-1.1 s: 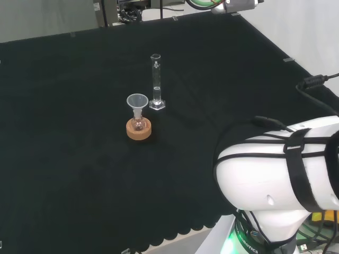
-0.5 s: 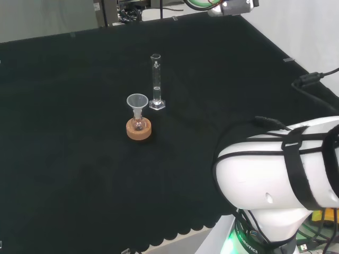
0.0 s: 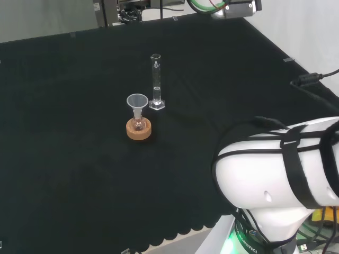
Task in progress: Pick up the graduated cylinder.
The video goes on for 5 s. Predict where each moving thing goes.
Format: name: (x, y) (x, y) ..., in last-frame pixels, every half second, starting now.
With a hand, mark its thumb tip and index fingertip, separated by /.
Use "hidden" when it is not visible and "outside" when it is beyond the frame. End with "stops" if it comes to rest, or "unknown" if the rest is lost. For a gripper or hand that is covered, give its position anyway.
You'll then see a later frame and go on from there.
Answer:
white robot hand: outside outside outside (176, 24)/(180, 8) (176, 21)/(180, 4) outside (169, 46)/(173, 26) (168, 56)/(170, 34) (166, 69)/(167, 45) (164, 75)/(165, 51) (161, 79)/(162, 55)

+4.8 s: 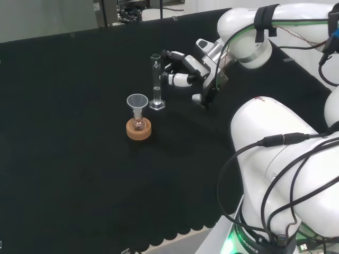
glass graduated cylinder: (157, 83) (157, 83) (157, 83) (157, 83) (157, 83) (157, 83) (157, 83) (157, 82) (159, 82) (160, 79) (161, 76)
white robot hand: (162, 78)/(163, 53) (159, 81)/(160, 57) (156, 84)/(157, 61) (155, 85)/(155, 62) (154, 86)/(152, 65) (154, 86)/(150, 67) (154, 85)/(150, 68) (154, 84)/(150, 68) (154, 83)/(151, 71) (154, 80)/(152, 71) (154, 77)/(152, 69)

